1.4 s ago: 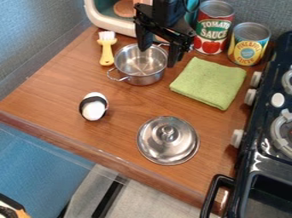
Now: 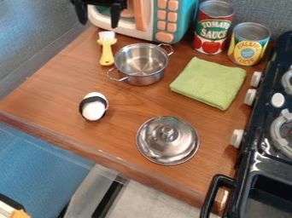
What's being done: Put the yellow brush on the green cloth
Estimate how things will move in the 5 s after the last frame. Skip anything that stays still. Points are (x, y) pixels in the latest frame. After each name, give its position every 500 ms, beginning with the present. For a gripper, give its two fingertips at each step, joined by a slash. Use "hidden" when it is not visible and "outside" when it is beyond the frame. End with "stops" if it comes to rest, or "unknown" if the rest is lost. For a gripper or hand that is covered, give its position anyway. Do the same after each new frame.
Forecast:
yellow brush: (107, 48) (107, 47) (107, 46) (108, 45) (107, 45) (110, 46) (110, 46) (110, 46) (110, 46) (110, 45) (100, 29)
black gripper: (83, 24)/(114, 28) (88, 34)/(115, 36) (92, 43)/(116, 44) (96, 47)/(115, 47) (100, 48)/(115, 49) (97, 30)/(104, 30) (97, 31)/(111, 33) (95, 39)/(119, 43) (97, 45)/(122, 47) (103, 50)/(121, 51) (94, 35)/(109, 37)

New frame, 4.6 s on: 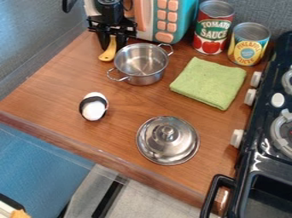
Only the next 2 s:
yellow brush: (110, 45) (97, 24) (140, 12) (177, 45) (199, 65)
black gripper: (105, 50)/(120, 52) (92, 31)/(106, 33) (132, 19)/(149, 22) (168, 52)/(185, 56) (190, 72)/(206, 76)

